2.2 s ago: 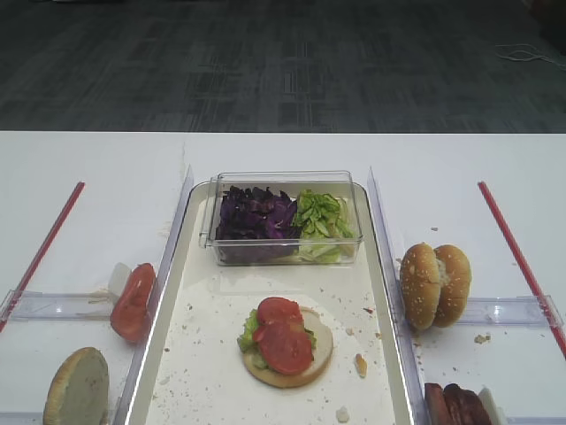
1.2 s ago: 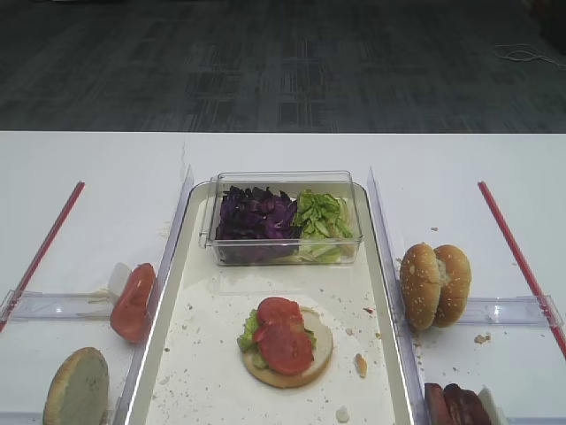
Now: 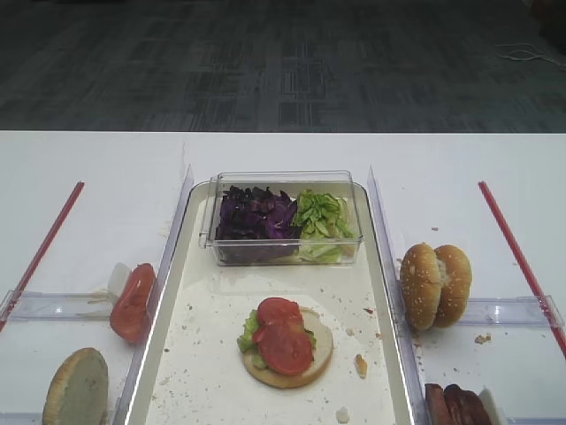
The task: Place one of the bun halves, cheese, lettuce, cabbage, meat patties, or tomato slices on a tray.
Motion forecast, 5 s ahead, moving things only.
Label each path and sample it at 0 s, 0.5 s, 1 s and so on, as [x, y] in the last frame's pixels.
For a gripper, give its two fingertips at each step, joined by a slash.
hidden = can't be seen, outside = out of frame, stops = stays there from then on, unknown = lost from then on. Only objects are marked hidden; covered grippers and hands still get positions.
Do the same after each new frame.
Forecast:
robot's right gripper: outside outside [519, 404]/outside [421, 388]/[490, 386] [391, 406]/[460, 407] [380, 420]/[440, 419] [379, 423]/[438, 422] outside outside outside [432, 418]/[446, 416]

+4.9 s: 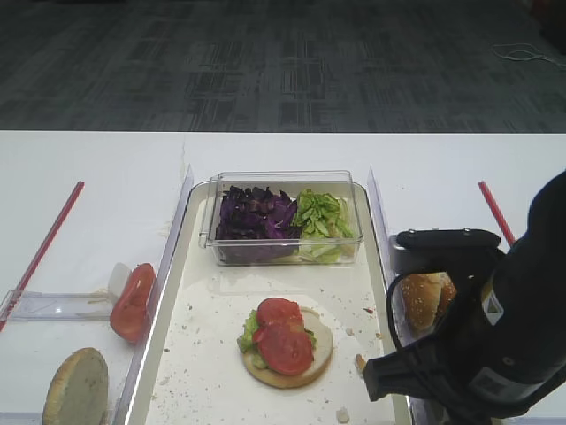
round pink meat slice: hidden [435, 408] [426, 379] [449, 357] [486, 329] [480, 312] [399, 289] [323, 275] [301, 292] [281, 306] [275, 309]
robot's right gripper: [431, 421]/[445, 419] [431, 408]/[445, 406] [419, 374]/[434, 373] [440, 353]/[454, 351] [482, 326]/[496, 325] [478, 299]/[491, 298] [394, 298]/[405, 299] [299, 243]/[309, 247] [295, 304]/[305, 308] [283, 303]/[291, 307] [274, 307]/[282, 311]

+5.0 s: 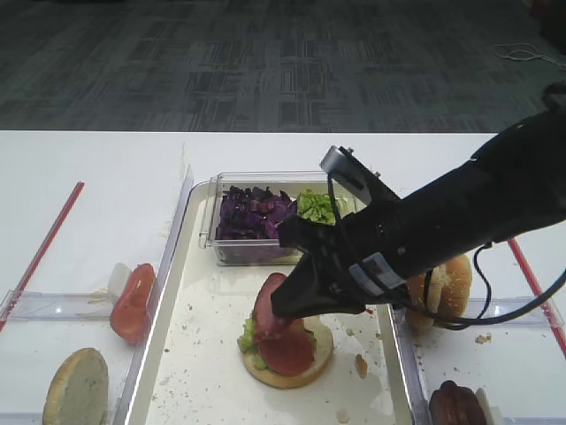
round pink meat slice: [275, 307] [277, 327] [275, 338] [274, 343] stops
robot's right gripper: [274, 304]/[283, 308] [280, 325]/[288, 328] [266, 325]/[307, 337] [266, 321]/[309, 333] [273, 278]/[317, 287] [361, 311]/[408, 300] [389, 317]/[437, 303] [472, 295]/[525, 292] [558, 297]/outside outside outside

